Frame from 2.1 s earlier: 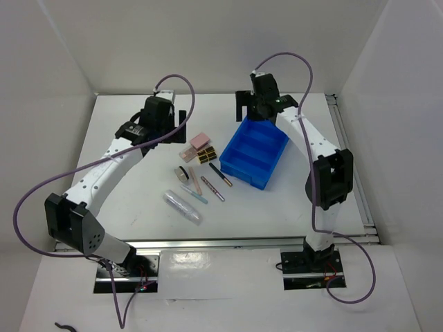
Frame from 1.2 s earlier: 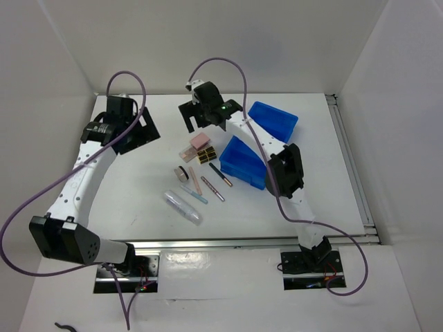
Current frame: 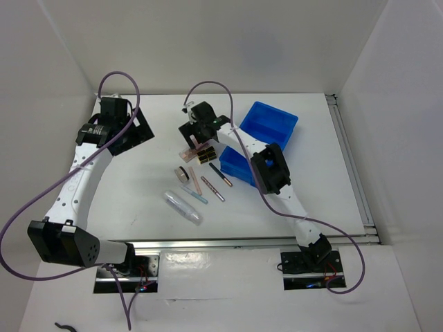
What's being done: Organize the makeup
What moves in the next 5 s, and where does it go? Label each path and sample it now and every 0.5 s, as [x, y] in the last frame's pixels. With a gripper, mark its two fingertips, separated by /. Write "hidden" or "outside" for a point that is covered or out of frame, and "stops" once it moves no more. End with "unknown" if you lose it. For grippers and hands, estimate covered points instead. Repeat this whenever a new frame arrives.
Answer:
pink square compact: [200, 141] [200, 141] [201, 134] [233, 120] [266, 111] [275, 119] [274, 125] [274, 125] [274, 125] [274, 125] hidden
small round powder jar: [181, 174] [181, 174] [181, 174] [181, 174] [181, 174] [181, 174] [181, 174] [181, 174] [181, 174] [181, 174] [203, 145]
robot's left gripper: [128, 146]/[150, 135] [127, 148]/[149, 137] [127, 148]/[149, 137] [128, 148]/[150, 137] [130, 147]/[152, 136] [132, 148]/[154, 138] [133, 148]/[155, 138] [129, 148]/[151, 138] [117, 151]/[140, 139] stops
robot's right gripper: [190, 146]/[205, 135] [191, 144]/[204, 136] [196, 136]/[210, 128] [255, 94]/[272, 100] [271, 100]/[286, 109] [269, 114]/[283, 122] [266, 111]/[283, 121] [208, 120]/[226, 117] [173, 172]/[189, 160] [178, 180]/[190, 170] [181, 173]/[186, 169]

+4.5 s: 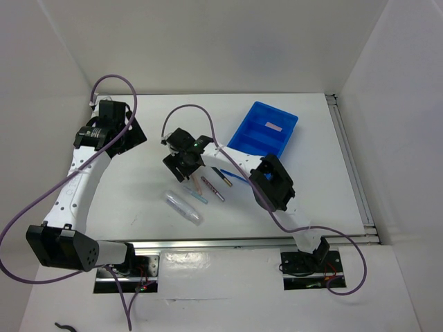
small round powder jar: [181, 174] [205, 143] [234, 115] [271, 112] [266, 118] [263, 121] [266, 123] stops
clear plastic bottle: [183, 207] [183, 207] [183, 207] [183, 207] [183, 207] [183, 207] [183, 207] [183, 207] [183, 207] [184, 199] [186, 186]
robot's right gripper: [179, 180]/[190, 170] [181, 172]/[186, 168] [235, 113]/[242, 112] [274, 109]/[279, 112] [262, 118]/[267, 121] [258, 114]/[270, 122] [243, 101]/[245, 101] [200, 154]/[209, 151] [176, 208]/[189, 193] [182, 214]/[190, 205] [186, 191]/[194, 182]

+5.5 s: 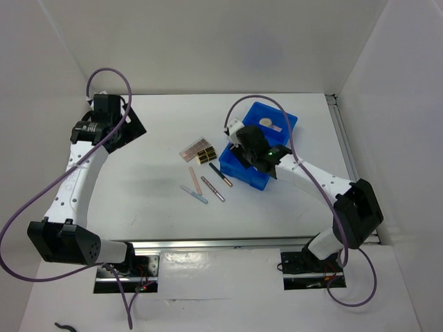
robot's left gripper: [119, 144]/[141, 132] [120, 145]/[142, 132] [121, 145]/[143, 132] [123, 145]/[144, 133] [120, 142]/[142, 130] [120, 142]/[142, 130] [120, 142]/[142, 131] [123, 144]/[145, 133] [130, 142]/[151, 131] [131, 146]/[152, 135] [133, 148]/[154, 138]
robot's right gripper: [244, 156]/[253, 149] [245, 156]/[253, 149] [244, 164]/[254, 153] [237, 154]/[245, 147] [196, 193]/[203, 184] [200, 202]/[207, 193] [200, 204]/[201, 202] [201, 190]/[202, 189] [248, 142]/[249, 141] [258, 149]/[259, 148] [256, 153]/[265, 146]

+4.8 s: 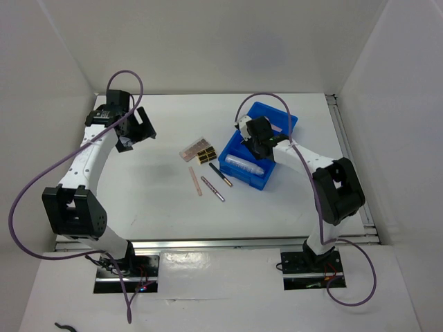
pink and silver makeup pen: [213, 189] [213, 189] [213, 189] [213, 189] [213, 188] [215, 185] hidden [252, 151] [255, 154] hidden [255, 155]
robot's left gripper: [132, 147]/[153, 137] [133, 148]/[154, 138] [130, 147]/[151, 137] [130, 147]/[151, 137] [131, 149]/[152, 139] [130, 150]/[151, 139] [131, 152]/[152, 142] [133, 152]/[154, 142] [139, 158]/[160, 149] [142, 159]/[163, 149] [137, 159]/[159, 148]
robot's right gripper: [258, 152]/[260, 151] [250, 141]/[259, 135] [199, 186]/[206, 179] [208, 195]/[216, 189] [210, 193]/[215, 189] [217, 185]/[219, 183] [247, 148]/[249, 147] [256, 147]/[258, 146] [242, 145]/[250, 140] [189, 170]/[202, 160] [194, 185]/[201, 180]

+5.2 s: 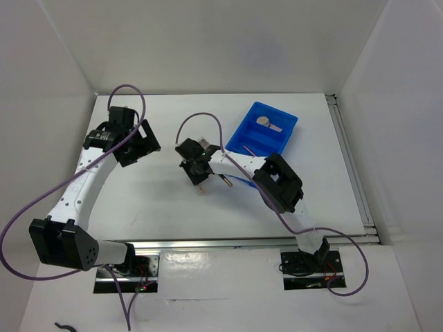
peach makeup stick: [196, 181] hidden hidden [251, 150] hidden hidden [259, 152] stops
robot's right gripper: [196, 183]/[196, 183] [210, 156]/[210, 156] [254, 147]/[254, 146] [257, 152]/[258, 152] [246, 138]/[252, 134] [212, 177]/[217, 172] [219, 186]/[224, 181] [223, 185]/[229, 181] [222, 184]/[230, 177] [220, 184]/[228, 177] [221, 181]/[230, 173]

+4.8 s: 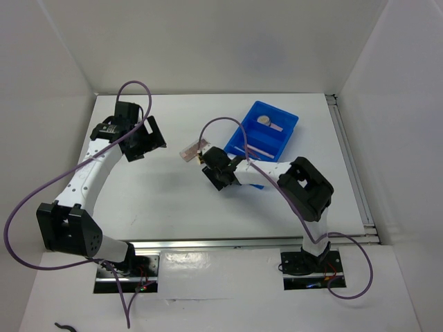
dark green pen with gold end: hidden hidden hidden hidden hidden [226, 167] [226, 167] [226, 167] [225, 170] [226, 183] [237, 150]
robot's right gripper: [220, 183]/[228, 176] [222, 179]/[232, 171] [220, 178]/[231, 169] [216, 177]/[227, 168] [215, 165]/[216, 165] [209, 166]/[213, 162] [210, 168]/[216, 162] [211, 168]/[220, 160] [211, 169]/[216, 165] [215, 176]/[216, 174] [228, 139]/[230, 138]

